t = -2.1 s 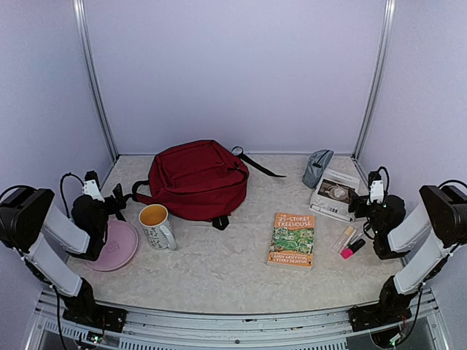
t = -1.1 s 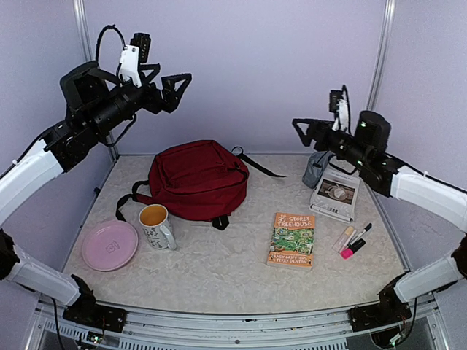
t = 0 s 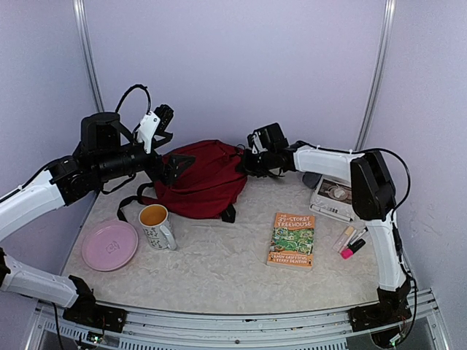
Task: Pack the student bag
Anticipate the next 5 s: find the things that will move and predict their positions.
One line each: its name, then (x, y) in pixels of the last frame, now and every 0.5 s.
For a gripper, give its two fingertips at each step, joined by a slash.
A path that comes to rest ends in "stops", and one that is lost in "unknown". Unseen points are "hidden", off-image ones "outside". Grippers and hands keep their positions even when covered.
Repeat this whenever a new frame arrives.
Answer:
red backpack: (201, 179) (276, 121) (277, 174) (290, 211) (283, 215) (278, 215) (262, 192) (257, 194) (252, 196) stops
robot's left gripper: (172, 138)/(194, 159) (177, 134)/(191, 164) (213, 136)/(224, 171) (234, 155)/(247, 187) (236, 147)/(248, 177) (248, 175)/(249, 176) (228, 158)/(229, 158) (223, 162)/(224, 163) (225, 172)/(226, 172) (231, 171)/(231, 171) (230, 171)/(230, 172)
robot's right gripper: (238, 167)/(238, 167) (272, 73)/(272, 73) (292, 120)/(292, 120) (300, 156)/(300, 156) (298, 169)/(298, 169) (291, 168)/(290, 164) (327, 88)/(336, 77) (207, 184)/(212, 172) (251, 167)/(257, 161) (255, 145)/(261, 139) (241, 169)/(245, 162)

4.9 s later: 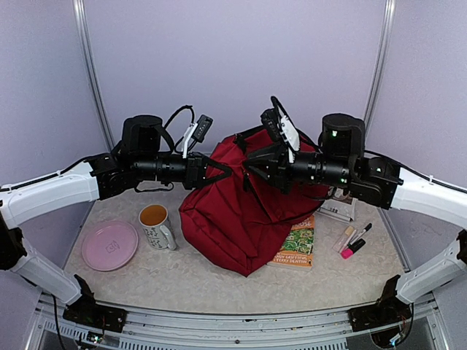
red backpack: (252, 198) (252, 198) (252, 198) (252, 198) (252, 198) (252, 198) (253, 198) (255, 198) (259, 195) (262, 192) (251, 198)
robot's left gripper: (230, 171)/(230, 172) (231, 172)/(231, 173) (232, 174)/(233, 175) (232, 175)/(233, 176) (232, 175)/(233, 176) (232, 175)/(233, 176) (233, 176)/(233, 177) (233, 177)/(234, 178) (233, 179)/(233, 180) (240, 186)/(240, 210) (225, 108)/(245, 123)
robot's right gripper: (243, 164)/(247, 158) (264, 160)/(269, 148) (253, 150)/(259, 133) (251, 153)/(254, 142) (249, 146)/(251, 138) (249, 144)/(251, 140) (249, 145)/(250, 144) (259, 131)/(259, 131) (295, 114)/(295, 114) (283, 97)/(283, 97) (270, 104)/(270, 104)

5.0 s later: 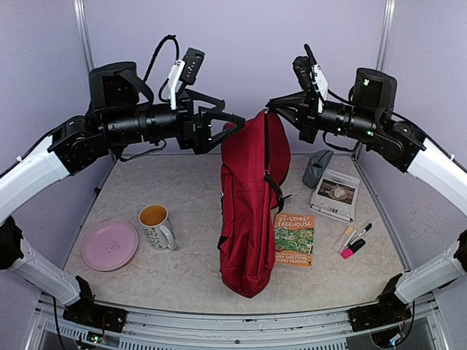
red backpack: (251, 198) (240, 208) (236, 211) (231, 215) (236, 215) (257, 215) (262, 206) (296, 172) (293, 190) stops
robot's left gripper: (225, 108)/(245, 123) (251, 143)/(253, 144) (243, 152)/(244, 152) (230, 159)/(230, 160) (221, 119)/(232, 151) (223, 106)/(241, 120) (236, 113)/(251, 133) (224, 100)/(233, 139) (234, 113)/(254, 140) (245, 115)/(265, 145) (261, 132)/(278, 169)
robot's right gripper: (270, 104)/(270, 104) (265, 119)/(265, 119) (299, 124)/(299, 124) (313, 143)/(313, 143) (297, 138)/(297, 138) (290, 139)/(290, 139) (287, 117)/(287, 117) (285, 92)/(285, 92) (301, 139)/(301, 139) stops

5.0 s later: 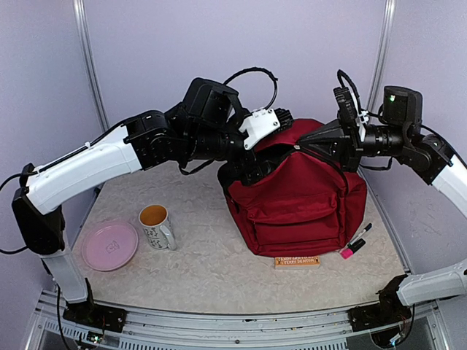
red backpack: (295, 190) (289, 185) (267, 175) (240, 162) (200, 154) (207, 152) (235, 151) (235, 176) (237, 187) (237, 196) (235, 212)
orange Treehouse paperback book: (296, 241) (296, 241) (296, 241) (296, 241) (296, 241) (296, 241) (293, 241) (289, 240) (296, 232) (303, 226) (305, 229)
robot's left gripper: (261, 132)/(278, 169) (265, 138)/(265, 139) (230, 116)/(230, 116) (221, 107)/(221, 107) (201, 64)/(202, 64) (205, 75)/(205, 76) (217, 109)/(218, 109) (219, 152)/(220, 152) (222, 159)/(222, 160) (219, 159)/(231, 165) (232, 155)/(245, 179)
robot's right gripper: (301, 141)/(301, 141) (314, 130)/(314, 130) (335, 152)/(335, 152) (319, 174)/(319, 174) (328, 149)/(339, 148) (307, 198)/(323, 199) (297, 233)/(311, 233) (297, 228)/(297, 228) (306, 212)/(306, 212) (314, 200)/(314, 200) (320, 207)/(320, 207)

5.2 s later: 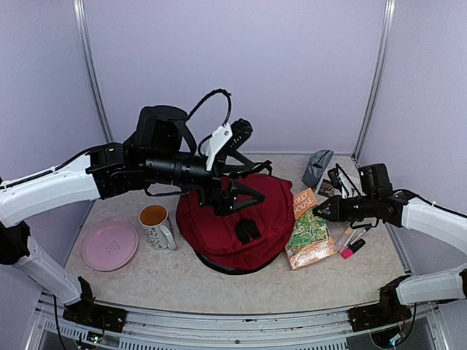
orange Treehouse paperback book: (306, 230) (315, 220) (319, 206) (316, 198) (316, 196) (313, 194) (303, 196) (303, 212) (304, 210) (325, 194) (332, 190)
robot's left gripper: (252, 167)/(264, 198) (280, 240)/(287, 250) (288, 224)/(301, 227) (301, 210)/(305, 211) (300, 203)/(302, 206) (306, 204)/(308, 210) (280, 201)/(282, 208) (280, 214)/(281, 222) (278, 215)/(280, 223) (244, 228)/(254, 261) (240, 236)/(248, 262)
robot's right gripper: (315, 211)/(316, 211) (334, 204)/(334, 204) (333, 188)/(333, 188) (332, 182)/(332, 182) (332, 183)/(337, 175) (341, 180)/(338, 162) (350, 177)/(349, 147) (314, 216)/(309, 188) (308, 206)/(308, 202) (334, 185)/(337, 182) (342, 181)/(345, 178)

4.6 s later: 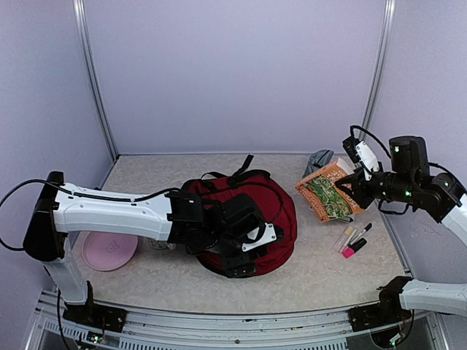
red backpack: (239, 222) (239, 219) (243, 214) (249, 208) (250, 208) (252, 208) (254, 203) (254, 212) (252, 221) (251, 231) (251, 233)
orange Treehouse paperback book: (331, 190) (332, 189) (327, 191) (304, 196) (283, 198) (261, 200) (253, 199) hidden hidden hidden hidden
robot's left gripper: (243, 235)/(252, 268) (241, 236)/(248, 258) (249, 210)/(250, 212) (237, 150)/(239, 152) (236, 146)/(238, 148) (237, 151)/(239, 153) (238, 148)/(239, 150) (233, 146)/(235, 148) (234, 157)/(235, 159) (234, 207)/(241, 217) (234, 207)/(244, 225)
robot's right gripper: (337, 182)/(340, 180) (344, 180)/(347, 178) (341, 181)/(343, 177) (324, 192)/(323, 186) (286, 198)/(287, 191) (257, 206)/(256, 201) (256, 205)/(254, 192) (233, 235)/(232, 197) (294, 150)/(311, 127) (351, 185)/(369, 191) (356, 212)/(365, 215)

